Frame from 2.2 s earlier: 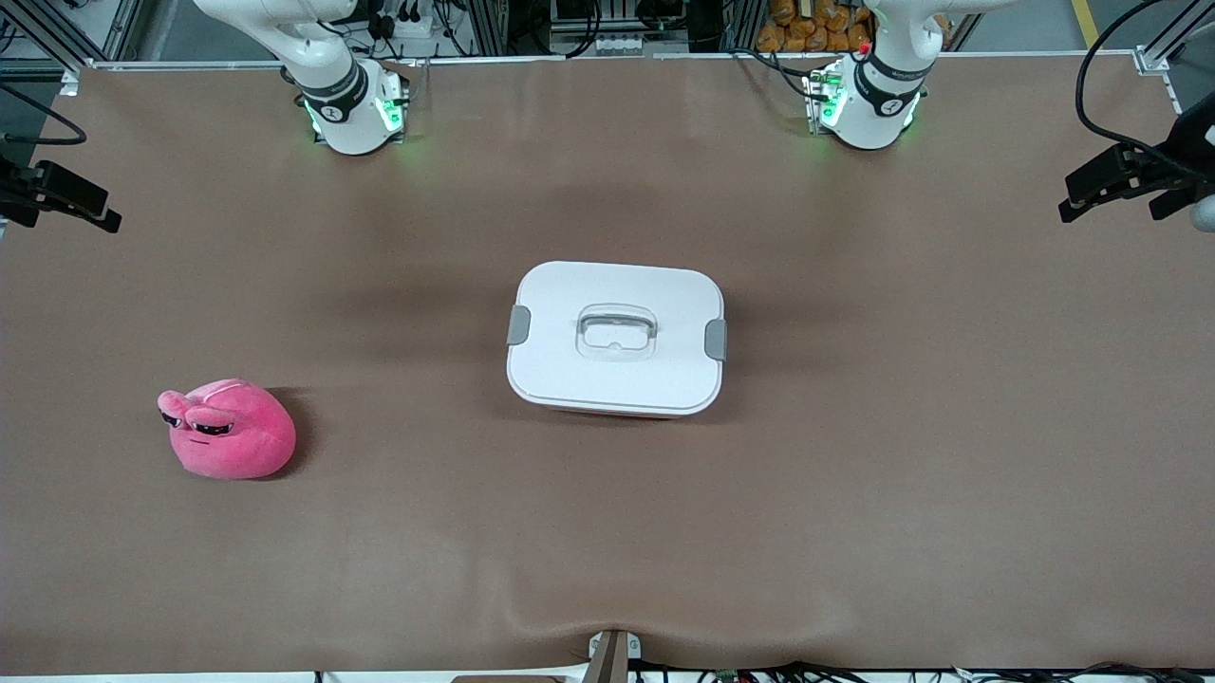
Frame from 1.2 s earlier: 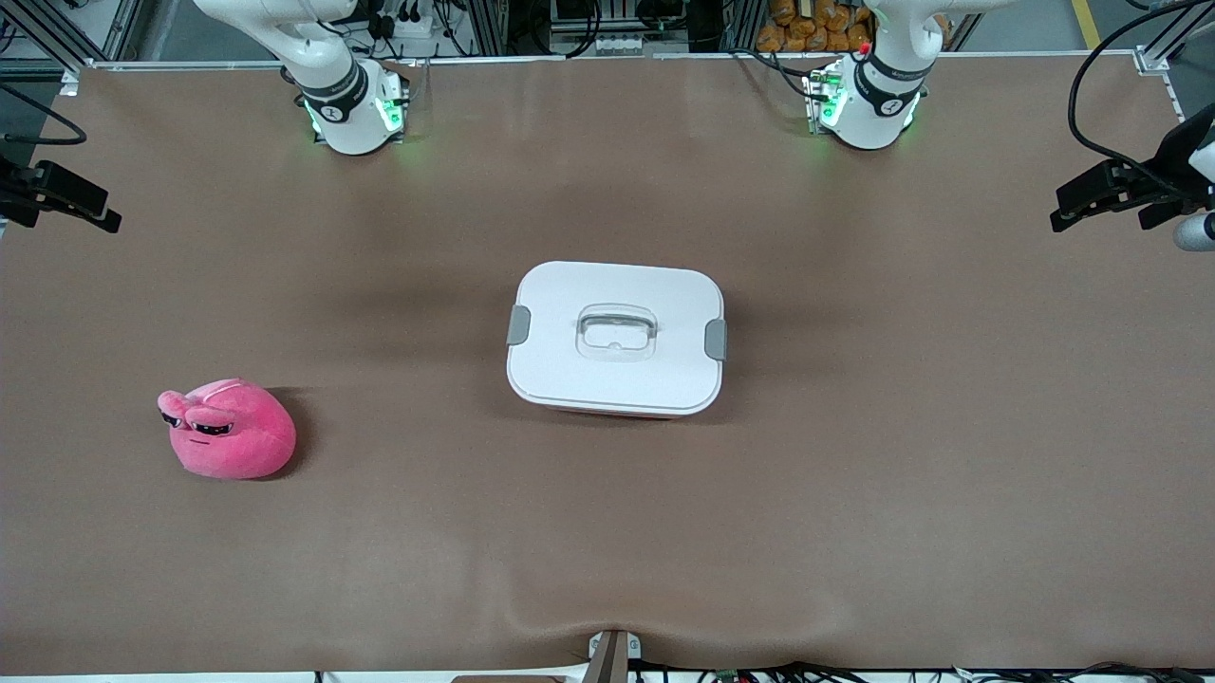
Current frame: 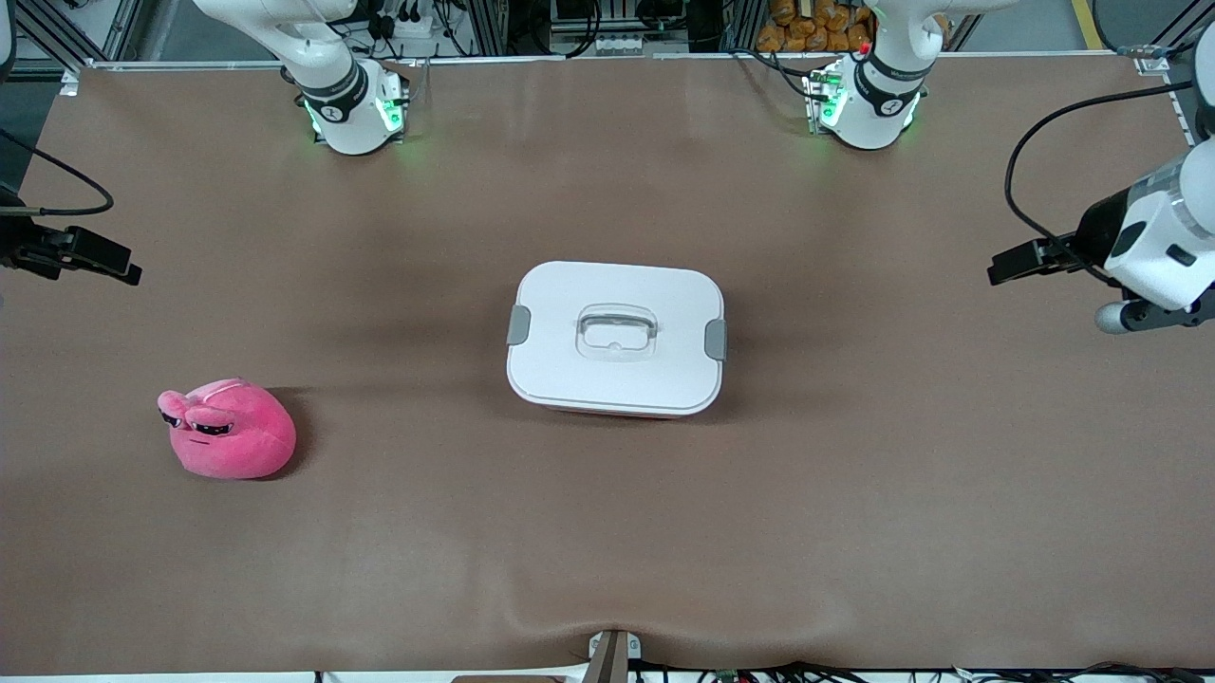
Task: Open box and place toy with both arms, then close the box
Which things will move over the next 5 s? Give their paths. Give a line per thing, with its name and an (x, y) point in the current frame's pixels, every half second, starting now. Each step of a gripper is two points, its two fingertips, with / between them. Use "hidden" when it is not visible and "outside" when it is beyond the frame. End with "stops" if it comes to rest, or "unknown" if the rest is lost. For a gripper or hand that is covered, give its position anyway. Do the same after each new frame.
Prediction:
robot's left gripper: (994, 277)/(1064, 265) (943, 303)/(1004, 278) (902, 332)/(956, 297) (842, 355)/(886, 310) (791, 366)/(826, 314) (750, 378)/(773, 321) (720, 385)/(730, 325) (670, 377)/(674, 318) (632, 359)/(633, 303) (615, 348)/(617, 294) (618, 354)/(618, 301)
robot's right gripper: (61, 272)/(135, 277) (90, 317)/(160, 322) (97, 351)/(174, 353) (129, 367)/(203, 349) (179, 404)/(239, 366) (183, 433)/(228, 383) (184, 447)/(215, 393) (197, 443)/(221, 398) (212, 426)/(216, 418) (209, 429)/(213, 421) (199, 436)/(203, 428)

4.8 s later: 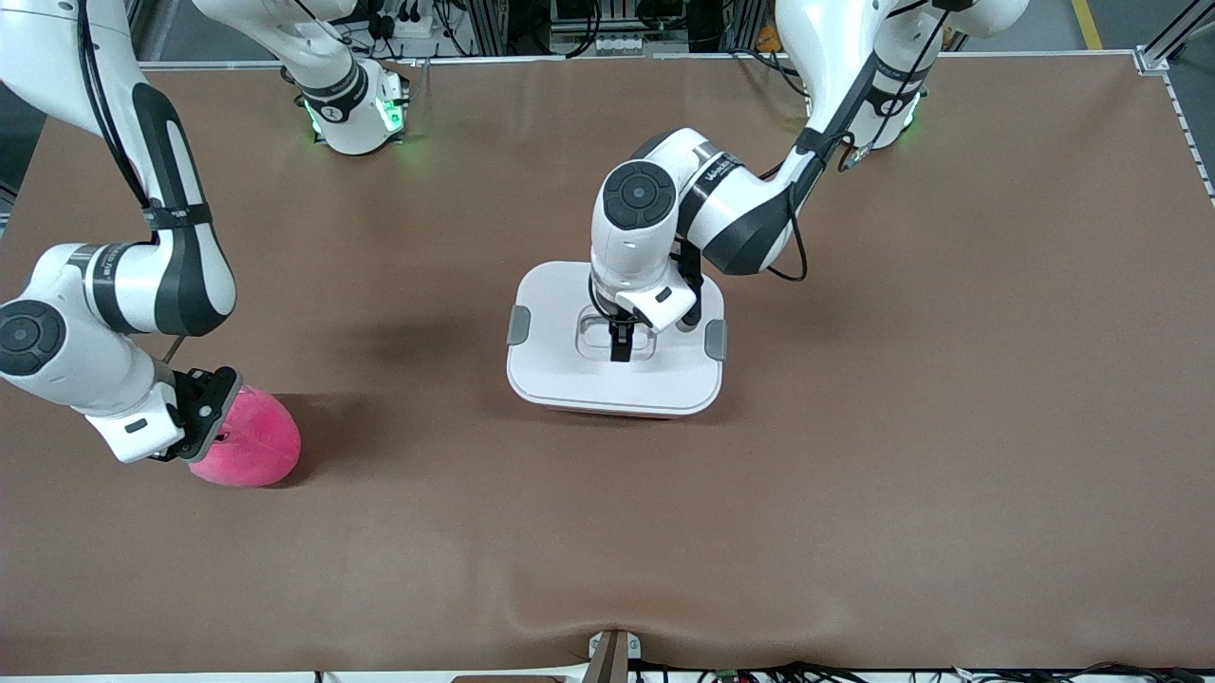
pink plush toy: (235, 436) (230, 441) (226, 446) (223, 448) (222, 448) (222, 448) (223, 450) (225, 449) (241, 431) (279, 415) (301, 402)
robot's left gripper: (617, 351)/(619, 297) (610, 349)/(611, 298) (613, 343)/(613, 306) (616, 341)/(616, 307) (620, 336)/(620, 310) (619, 332)/(619, 313) stops
robot's right gripper: (206, 433)/(210, 426) (194, 437)/(198, 429) (188, 440)/(192, 431) (183, 443)/(187, 435) (183, 443)/(187, 435) (183, 443)/(187, 435) (179, 445)/(184, 436) (186, 441)/(189, 432) (210, 425)/(214, 416) (252, 407)/(258, 398) (280, 392)/(287, 385)

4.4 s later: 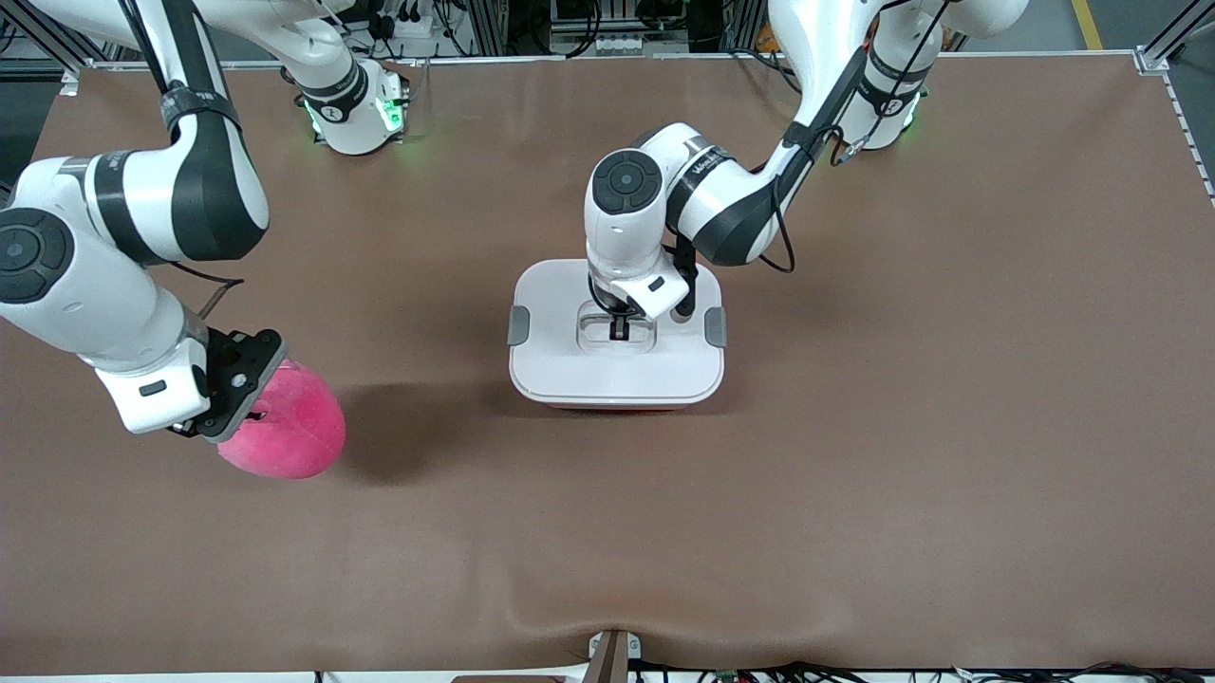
pink plush toy: (275, 417) (297, 405) (319, 392) (348, 377) (412, 352) (477, 327) (526, 312) (553, 308) (570, 310) (573, 321) (576, 332)
white box lid with grey handle: (617, 332) (620, 331) (622, 329) (636, 331) (713, 347) (790, 364) (843, 368) (858, 366) stops
robot's left gripper: (618, 324)/(619, 320) (618, 323)/(618, 319) (617, 318)/(618, 314) (640, 327)/(640, 323) (699, 346)/(699, 342) (797, 365)/(797, 360) (868, 367)/(869, 362) (886, 370)/(886, 365) (871, 364)/(872, 359) stops
robot's right gripper: (244, 410)/(250, 401) (276, 395)/(283, 387) (288, 385)/(296, 378) (310, 367)/(318, 361) (360, 347)/(369, 343) (447, 312)/(457, 309) (505, 291)/(514, 290) (538, 290)/(547, 289) (552, 294)/(560, 293) (556, 305)/(565, 305) (557, 325)/(565, 325)

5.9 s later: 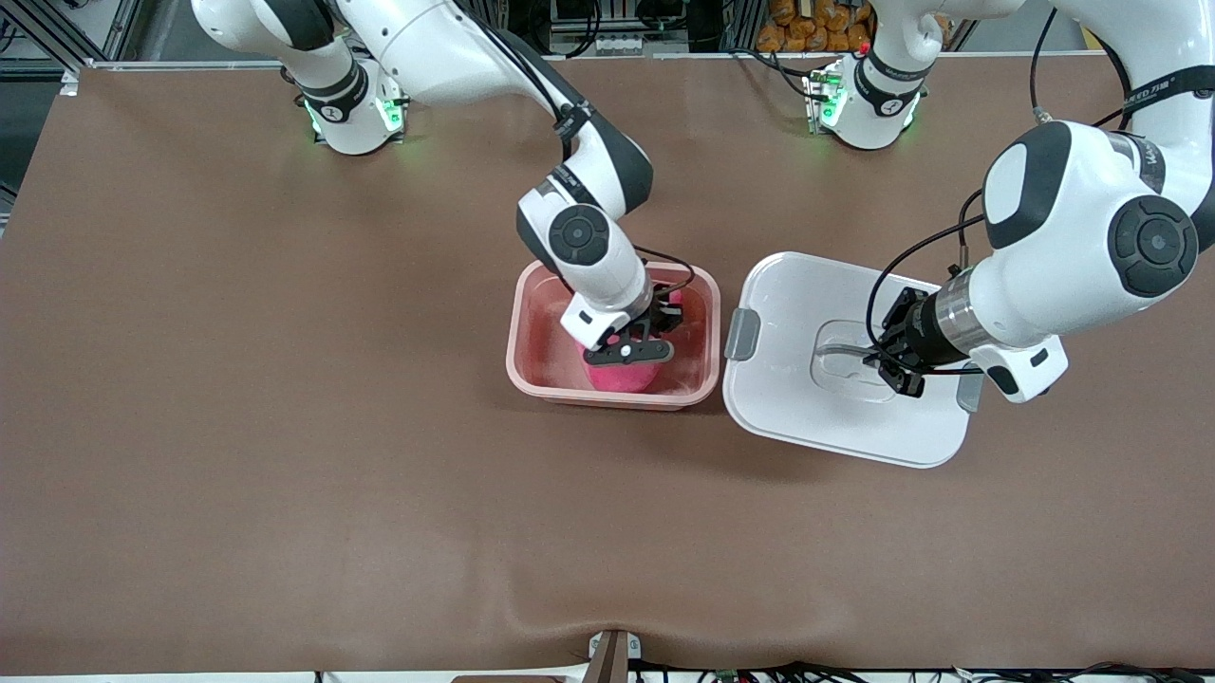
pink plush toy: (623, 343) (611, 340) (601, 337) (598, 336) (598, 336) (598, 336) hidden hidden hidden hidden hidden
white box lid with grey handle: (852, 359) (852, 359) (852, 359) (851, 357) (829, 352) (792, 343) (745, 338) (693, 335) (646, 330) (631, 324) (618, 319)
robot's left gripper: (869, 362)/(870, 357) (869, 362)/(869, 357) (869, 362)/(869, 357) (868, 361)/(869, 356) (866, 359)/(866, 354) (818, 346)/(818, 342) (749, 343)/(749, 338) (678, 327)/(679, 323) (650, 325)/(650, 321) (626, 311)/(626, 307) (623, 312)/(623, 308)
robot's right gripper: (648, 336)/(656, 335) (655, 337)/(668, 336) (631, 350)/(682, 344) (596, 360)/(655, 355) (470, 388)/(530, 384) (323, 362)/(386, 356) (150, 316)/(217, 308) (75, 226)/(150, 221) (81, 210)/(154, 206) (70, 208)/(143, 207) (54, 207)/(131, 207)

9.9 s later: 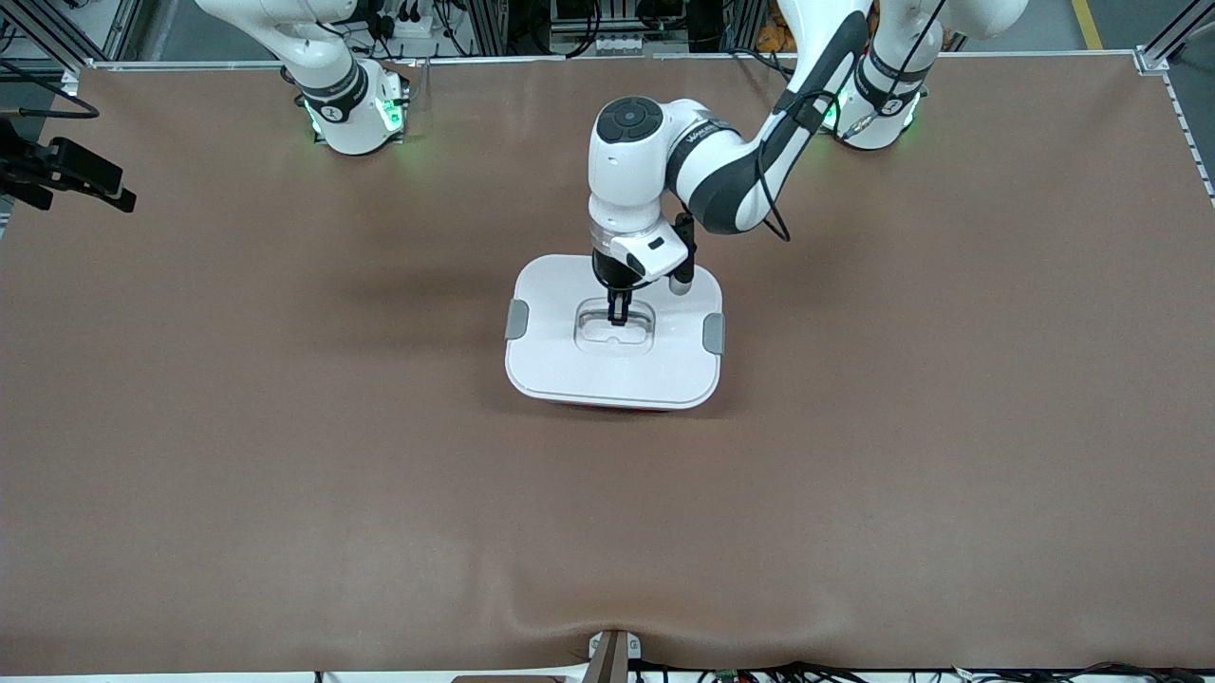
robot's left gripper: (617, 324)/(617, 320) (618, 331)/(619, 317) (618, 343)/(620, 298) (653, 358)/(656, 307) (714, 385)/(724, 329) (797, 407)/(817, 350) (886, 409)/(919, 357) (973, 366)/(1031, 330) (1029, 279)/(1105, 257) (1059, 217)/(1142, 200) (1076, 222)/(1163, 222)

